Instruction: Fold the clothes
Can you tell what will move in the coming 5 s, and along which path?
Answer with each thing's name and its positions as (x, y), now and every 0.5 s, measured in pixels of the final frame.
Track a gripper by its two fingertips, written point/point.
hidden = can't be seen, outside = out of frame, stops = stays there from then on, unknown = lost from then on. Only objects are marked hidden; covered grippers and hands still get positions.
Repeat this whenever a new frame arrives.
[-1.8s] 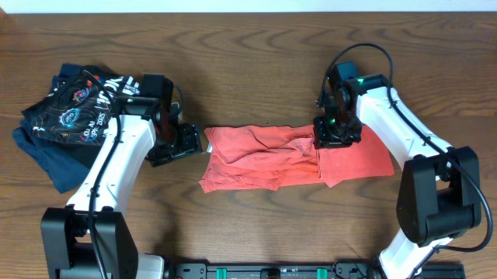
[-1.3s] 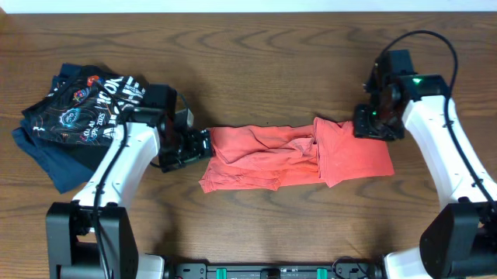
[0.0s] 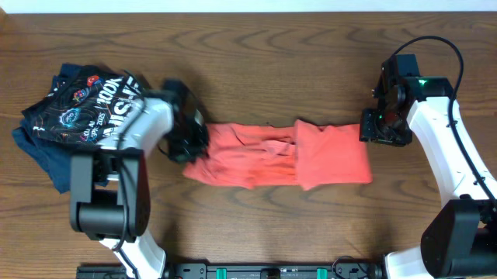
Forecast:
red T-shirt: (280, 154) (241, 133) (265, 148) (271, 147) (270, 145) (270, 144) (269, 144) (269, 144) (273, 146) (289, 153) (295, 156)
robot's left gripper: (206, 158)/(207, 158) (187, 102)/(188, 102) (258, 125)/(259, 125) (282, 142)/(284, 143) (274, 138)/(293, 143) (211, 106)/(234, 104) (209, 114)/(230, 111) (209, 115)/(230, 112) (208, 116)/(230, 113) (212, 117)/(234, 115) (237, 121)/(258, 122)
robot's right gripper: (361, 137)/(380, 141) (355, 151)/(373, 154) (333, 163)/(349, 164) (329, 163)/(345, 164) (329, 164)/(345, 165) (312, 132)/(331, 133) (284, 150)/(300, 151) (277, 149)/(293, 150) (288, 153)/(288, 153) (315, 163)/(315, 163) (318, 170)/(319, 170)

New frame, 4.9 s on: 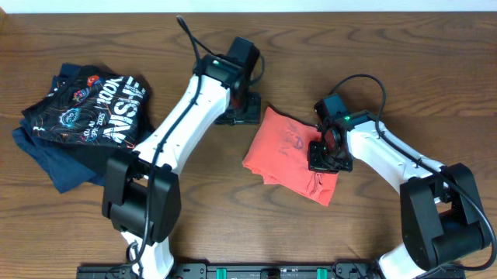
red T-shirt: (294, 156) (300, 157) (307, 156) (316, 153) (322, 150) (322, 150) (323, 144) (323, 139) (323, 137) stops
robot's left gripper: (234, 118)/(255, 119) (241, 141)/(261, 144) (238, 150)/(258, 152) (248, 131)/(269, 133) (279, 134)/(300, 139) (275, 149)/(294, 154) (260, 180)/(278, 182) (254, 139)/(277, 140) (257, 118)/(281, 121) (260, 157)/(277, 160) (257, 164)/(273, 168)
robot's right gripper: (318, 170)/(318, 170) (320, 169)/(321, 170) (332, 164)/(333, 164) (343, 154)/(345, 154) (346, 153)/(347, 153) (346, 153)/(348, 153) (344, 120)/(349, 120) (352, 104)/(373, 102) (358, 140)/(376, 143) (347, 133)/(362, 135) (348, 122)/(365, 124)

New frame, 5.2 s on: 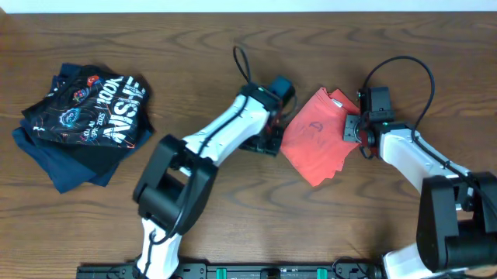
red T-shirt: (324, 135) (324, 135) (323, 138) (321, 141) (321, 143) (321, 143) (321, 143) (304, 129) (254, 103) (144, 85) (100, 89)
robot's left gripper: (254, 144)/(271, 149) (253, 93)/(276, 96) (264, 138)/(286, 140) (277, 173)/(296, 177) (257, 121)/(289, 127) (259, 100)/(285, 103) (288, 109)/(310, 117) (313, 125)/(314, 126) (226, 59)/(228, 59) (120, 64)/(121, 63) (55, 76)/(56, 74)
robot's right gripper: (350, 127)/(369, 130) (386, 128)/(405, 136) (367, 128)/(385, 135) (342, 120)/(359, 125) (354, 122)/(381, 128) (360, 144)/(399, 151) (360, 148)/(399, 155) stops

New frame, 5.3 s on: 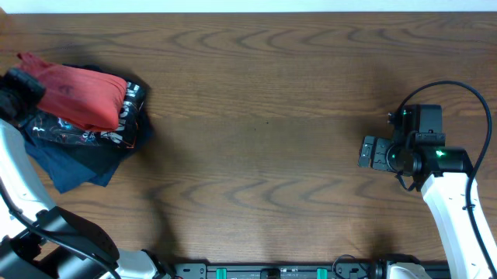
red T-shirt: (78, 93) (76, 104) stops
robot's left gripper: (28, 91)/(38, 79) (28, 107)/(52, 76) (115, 79)/(149, 64) (132, 122)/(172, 113) (106, 162)/(154, 156) (112, 196)/(159, 190) (119, 210)/(164, 204) stops
robot's right gripper: (361, 151)/(401, 158) (360, 150)/(398, 157) (343, 127)/(376, 133) (374, 114)/(411, 126) (400, 142)/(444, 155) (389, 176)/(431, 191) (384, 190)/(426, 205) (374, 176)/(419, 177) (360, 157)/(406, 149) (355, 159)/(397, 151) (355, 159)/(397, 151)

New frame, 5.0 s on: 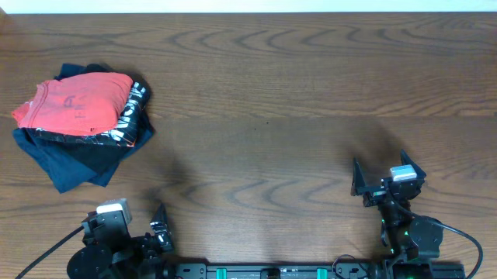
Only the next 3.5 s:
robot's left gripper: (119, 210)/(164, 204) (118, 206)/(163, 200) (132, 174)/(172, 169) (132, 158)/(172, 155) stops

